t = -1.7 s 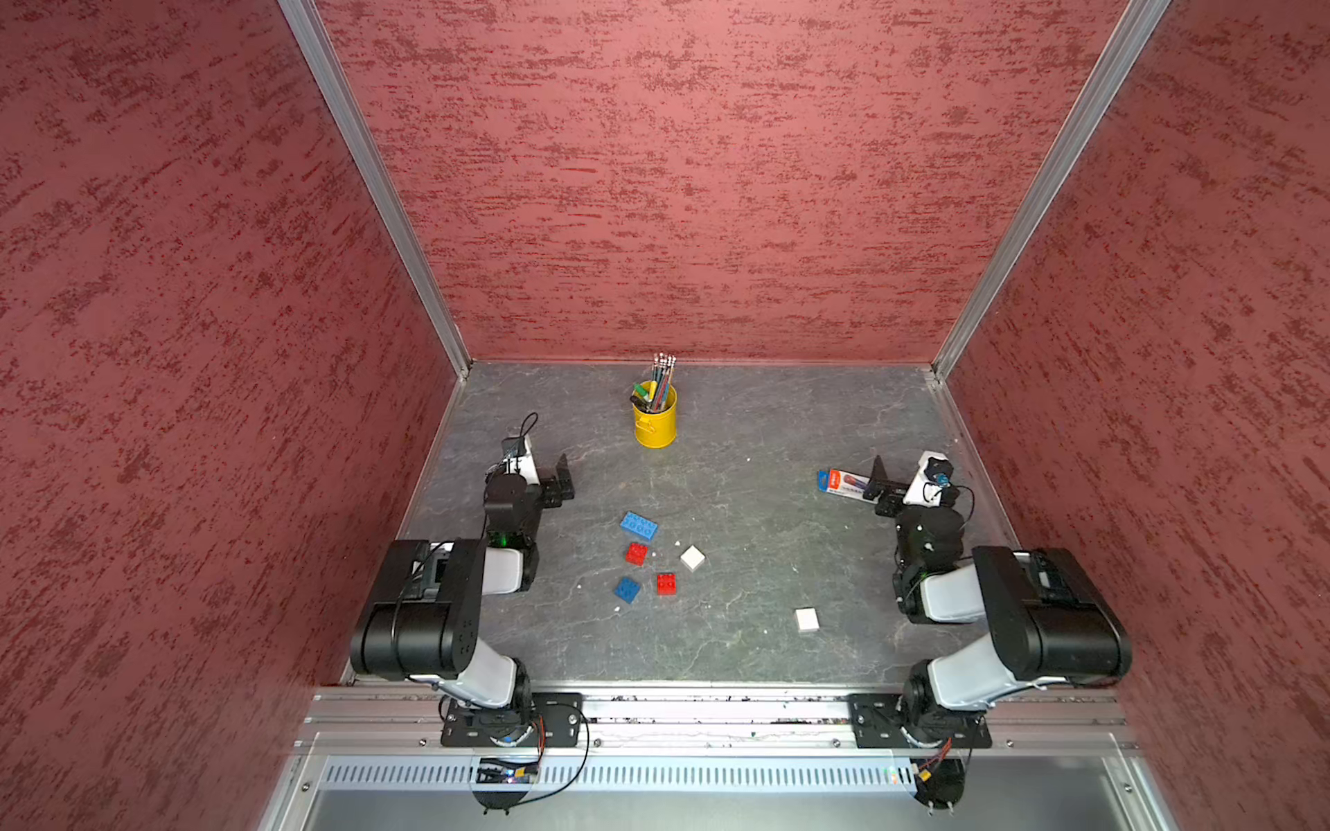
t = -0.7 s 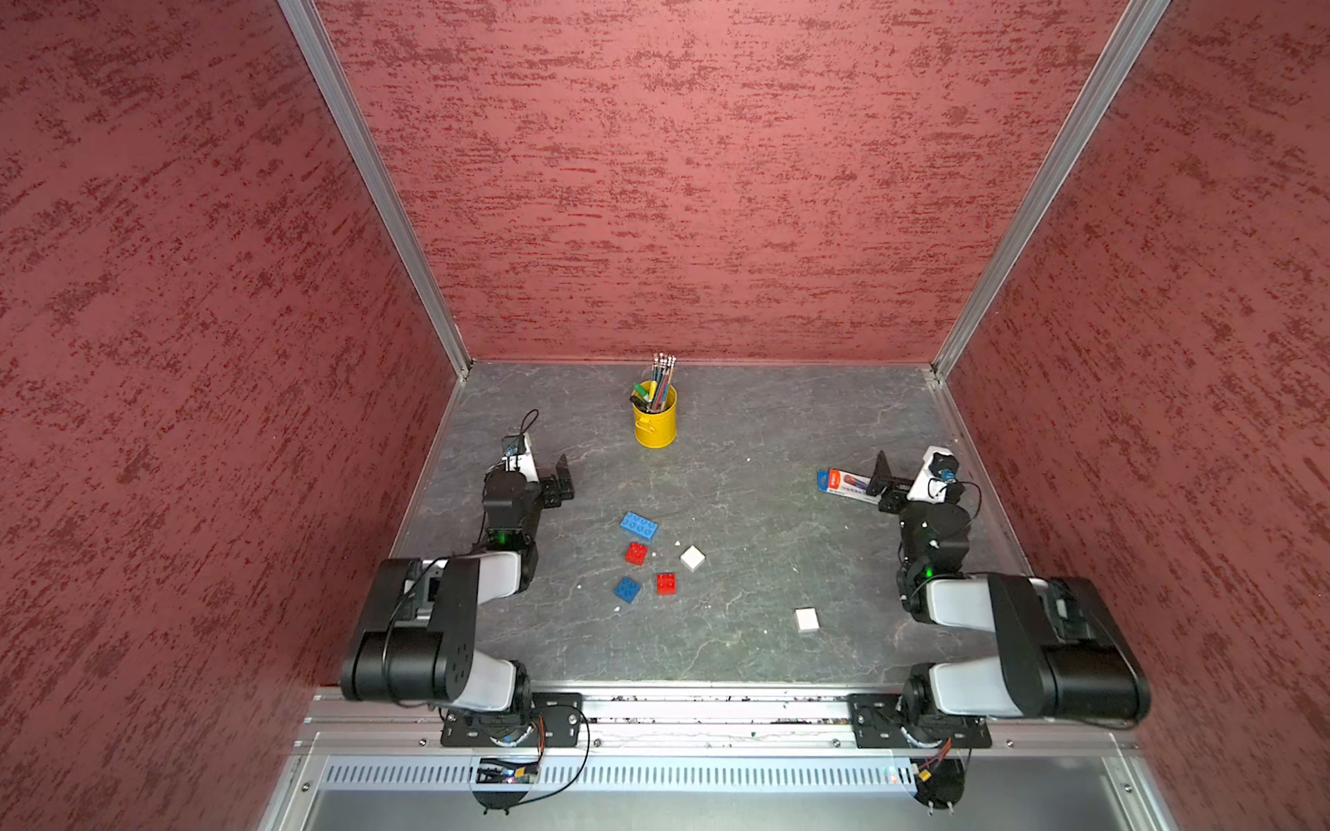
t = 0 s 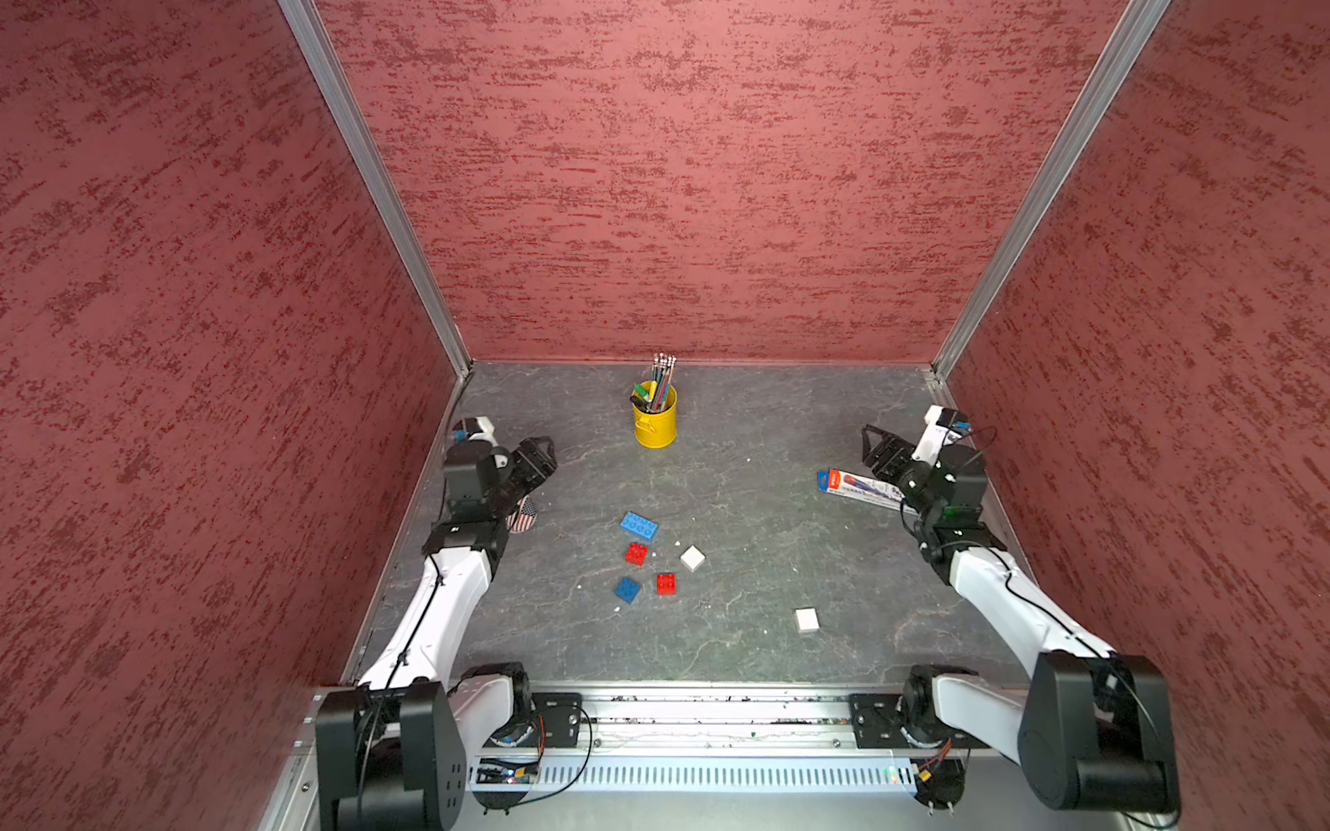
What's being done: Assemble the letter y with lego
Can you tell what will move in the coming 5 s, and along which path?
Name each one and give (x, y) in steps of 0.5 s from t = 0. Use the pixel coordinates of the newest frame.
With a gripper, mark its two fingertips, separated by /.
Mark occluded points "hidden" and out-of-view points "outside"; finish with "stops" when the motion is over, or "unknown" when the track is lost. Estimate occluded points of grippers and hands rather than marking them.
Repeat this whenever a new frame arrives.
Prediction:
robot's left gripper: (523, 460)/(549, 440) (626, 512)/(650, 503) (675, 545)/(695, 541) (691, 556)/(714, 552) (701, 545)/(724, 541) (697, 538)/(723, 534) (685, 546)/(710, 540) (679, 546)/(704, 540) (650, 544)/(673, 533) (639, 544)/(660, 531) (637, 544)/(659, 531)
robot's right gripper: (865, 426)/(891, 440) (815, 489)/(833, 496) (796, 532)/(819, 538) (794, 545)/(818, 551) (801, 579)/(829, 586) (798, 612)/(826, 616) (796, 615)/(817, 617) (785, 600)/(801, 600) (740, 559)/(754, 555) (719, 551)/(732, 546) (714, 553)/(727, 547)

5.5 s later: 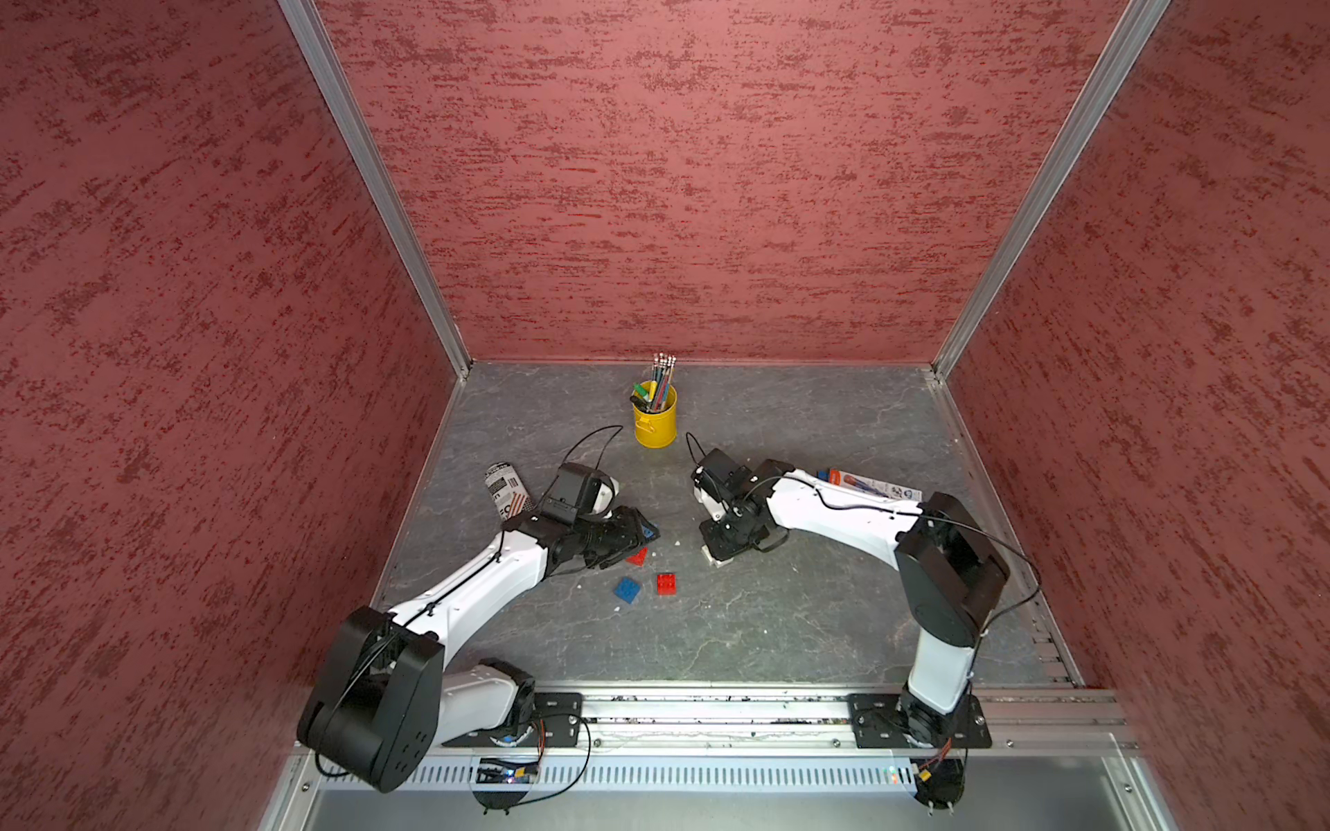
white square lego brick: (713, 555) (715, 555) (717, 555) (719, 555) (719, 555) (720, 555) (721, 555) (727, 529) (731, 513) stops
white square lego brick: hidden hidden hidden hidden hidden hidden (719, 548) (725, 524) (729, 509) stops
robot's right gripper: (714, 553)/(726, 547) (713, 553)/(725, 548) (713, 552)/(725, 547) (713, 552)/(725, 547) (713, 551)/(725, 547) (706, 550)/(731, 541) (712, 547)/(726, 542) (721, 524)/(734, 520) (721, 500)/(745, 494) (731, 498)/(755, 494) (732, 535)/(754, 532)

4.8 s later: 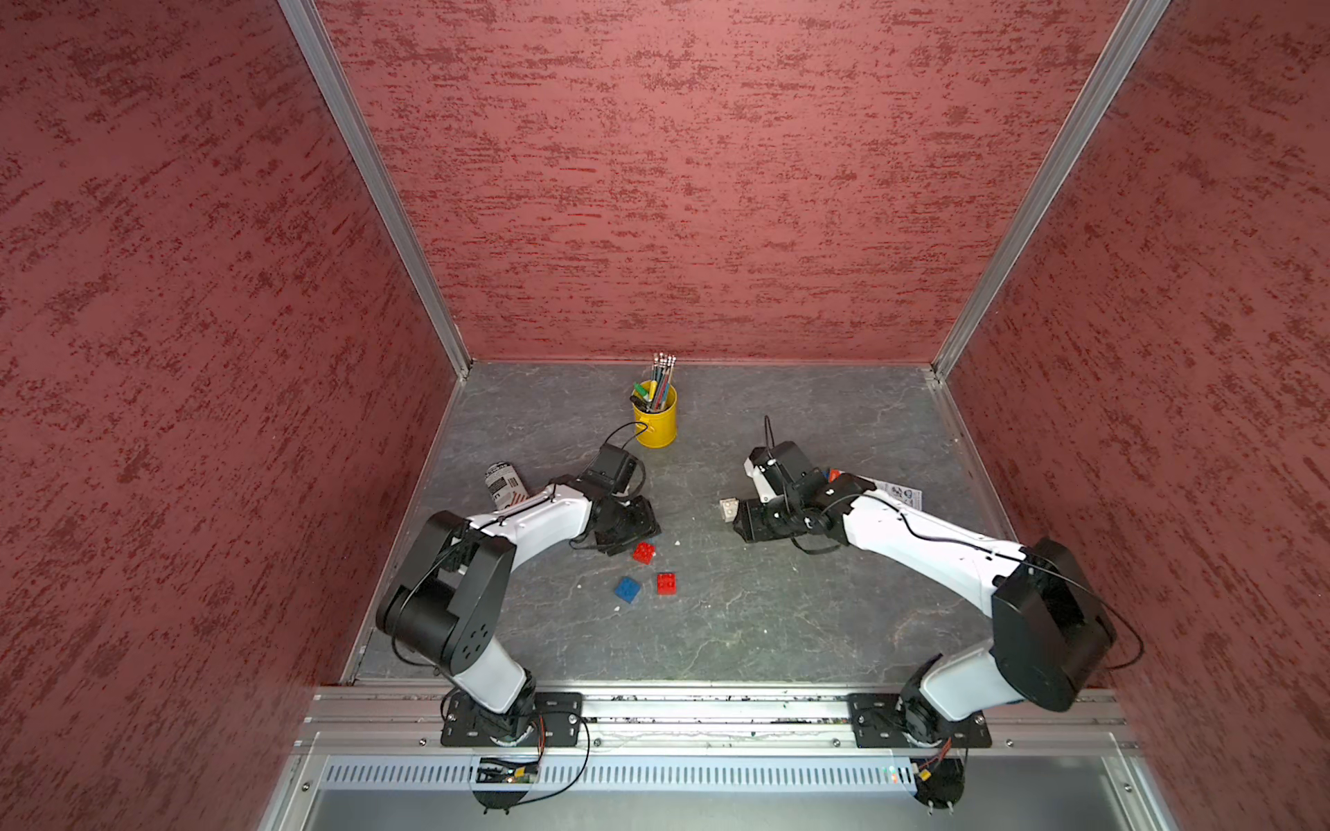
robot's left gripper: (635, 543)/(659, 532) (659, 546)/(683, 538) (617, 526)/(643, 513) (624, 502)/(648, 491) (639, 529)/(664, 519) (620, 539)/(645, 525) (634, 547)/(658, 533) (624, 539)/(649, 524) (605, 557)/(630, 540) stops
robot's right gripper: (734, 527)/(757, 524) (728, 539)/(749, 536) (705, 554)/(726, 549) (695, 558)/(716, 553) (691, 556)/(711, 551) (689, 557)/(710, 551) (686, 555)/(706, 548) (666, 553)/(689, 544) (656, 559)/(678, 548) (662, 561)/(676, 554) (670, 537)/(684, 533)

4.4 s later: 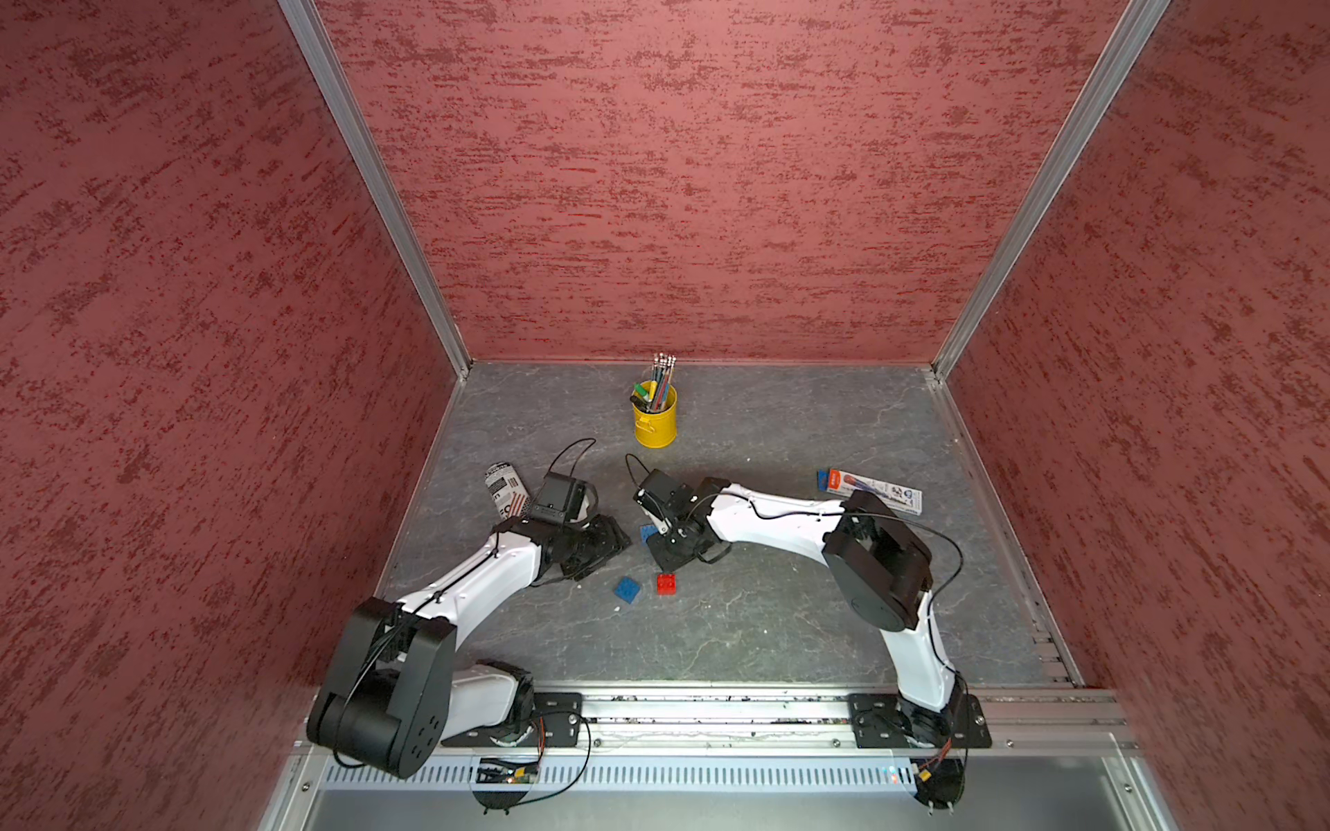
long light blue lego brick: (659, 532) (658, 531) (657, 530) (657, 530) (657, 530) (657, 530) (657, 530) (657, 530) (657, 530) (679, 542) (683, 551)
robot's right gripper: (662, 562)/(676, 554) (667, 542)/(681, 537) (669, 508)/(683, 505) (669, 514)/(682, 510) (668, 516)/(681, 511) (666, 519)/(679, 513) (666, 521)/(679, 515) (667, 522)/(680, 515) (667, 521)/(680, 515) (690, 533)/(704, 530) (690, 546)/(716, 541)

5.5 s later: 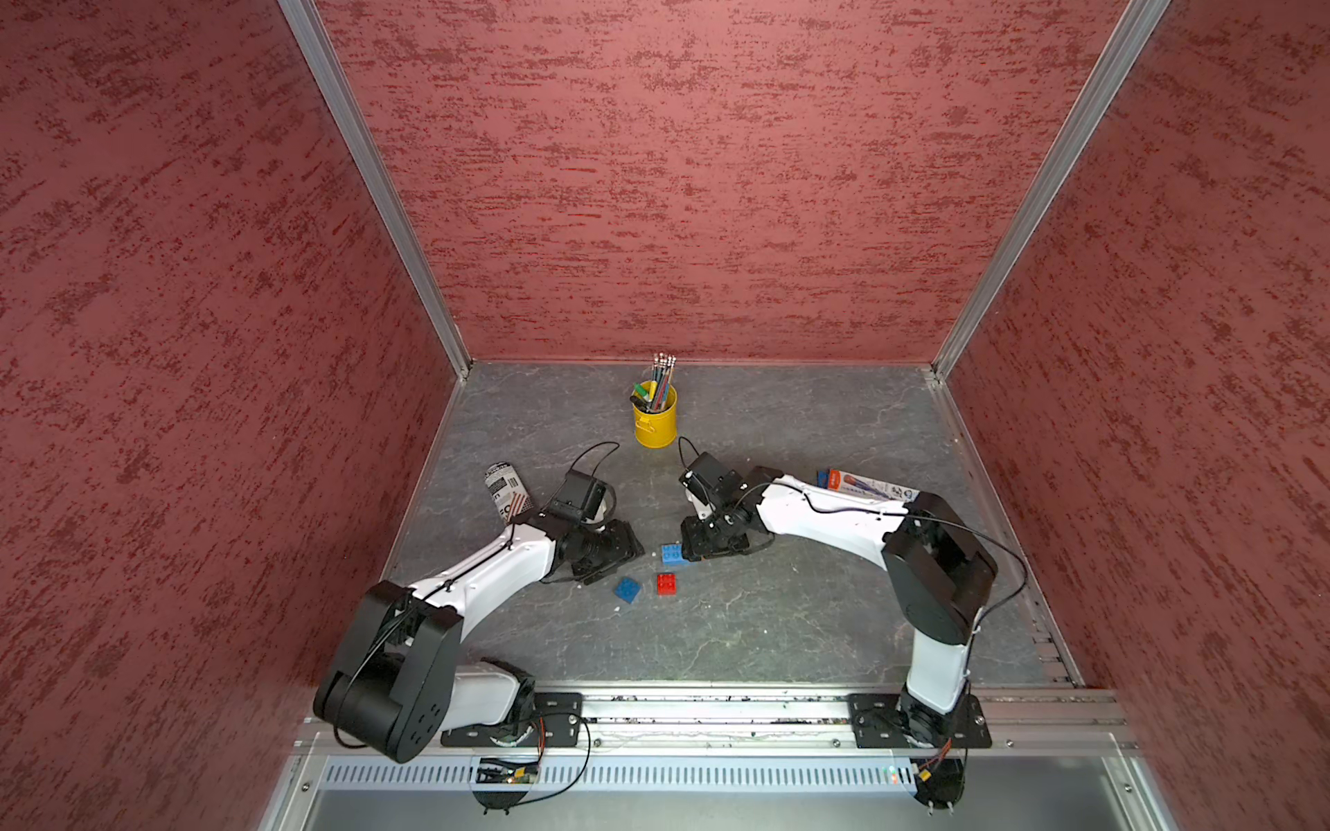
dark blue square lego brick: (625, 588) (628, 590) (633, 593) (639, 589) hidden (655, 547) (661, 549) (663, 551) (663, 551) (664, 551) (674, 547)
robot's left gripper: (615, 567)/(643, 552) (620, 585)/(648, 576) (628, 593)/(650, 590) (632, 595)/(649, 593) (640, 558)/(655, 554) (651, 548)/(666, 544) (657, 551)/(672, 548) (652, 554)/(668, 551) (655, 554)/(670, 552) (655, 554)/(671, 553) (670, 549)/(686, 548)
robot's right gripper: (684, 554)/(708, 551) (707, 535)/(731, 534) (715, 537)/(738, 536) (718, 530)/(741, 530) (725, 536)/(746, 535) (727, 540)/(748, 539) (727, 540)/(748, 539) (727, 540)/(748, 540) (728, 541)/(748, 540) stops

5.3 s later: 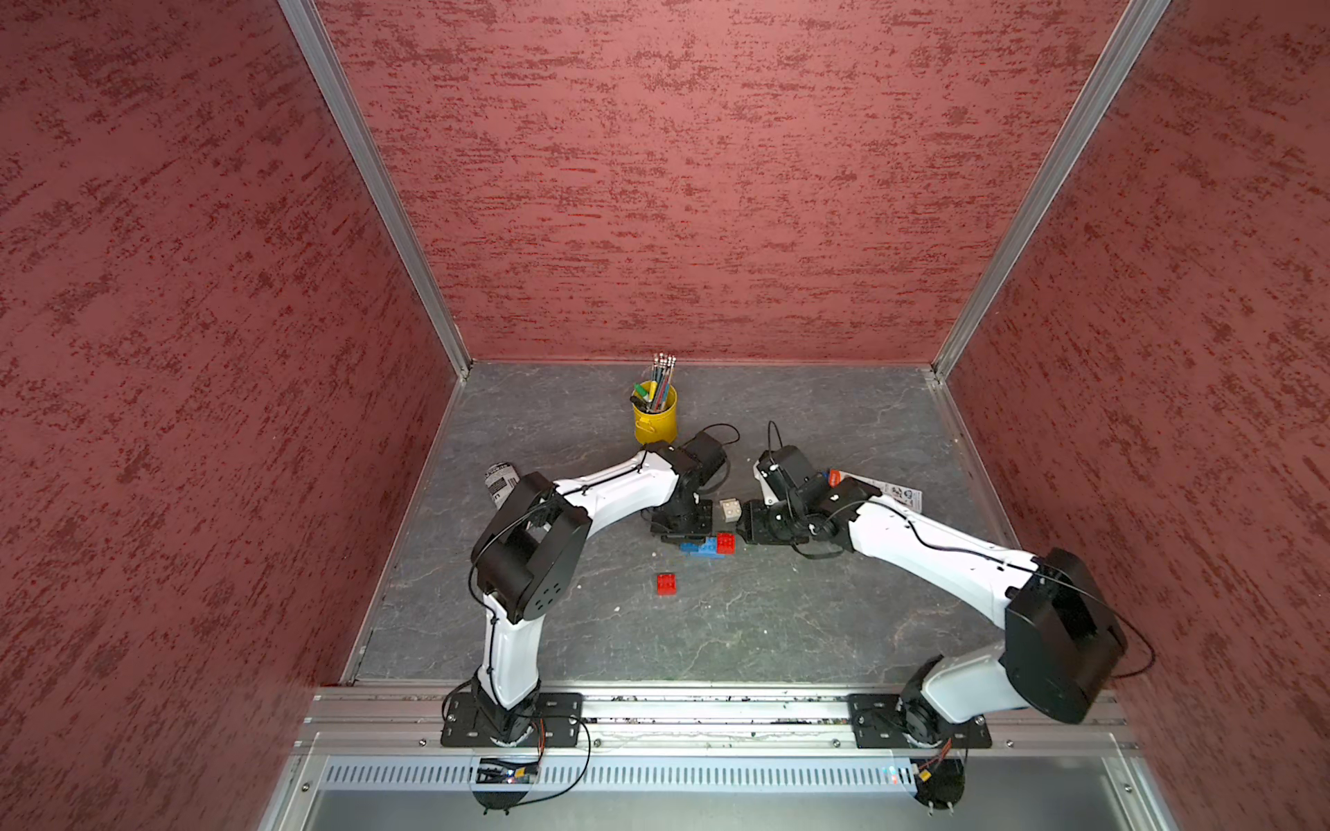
red square lego brick: (665, 584) (665, 584) (665, 584) (665, 584) hidden hidden hidden (646, 557) stops
robot's left gripper: (683, 542)/(698, 543) (674, 542)/(699, 543) (646, 577)/(680, 575) (653, 594)/(682, 591) (649, 578)/(664, 578) (638, 561)/(661, 564) (630, 562)/(655, 565) (627, 556)/(655, 556) (619, 563)/(648, 558) stops
robot's right gripper: (739, 527)/(760, 528) (739, 530)/(761, 531) (737, 525)/(760, 526) (738, 525)/(760, 525) (738, 527)/(761, 527) (737, 527)/(759, 527) (729, 523)/(751, 523) (702, 531)/(729, 524) (686, 544)/(724, 531) (678, 559)/(712, 544) (686, 562)/(712, 546)

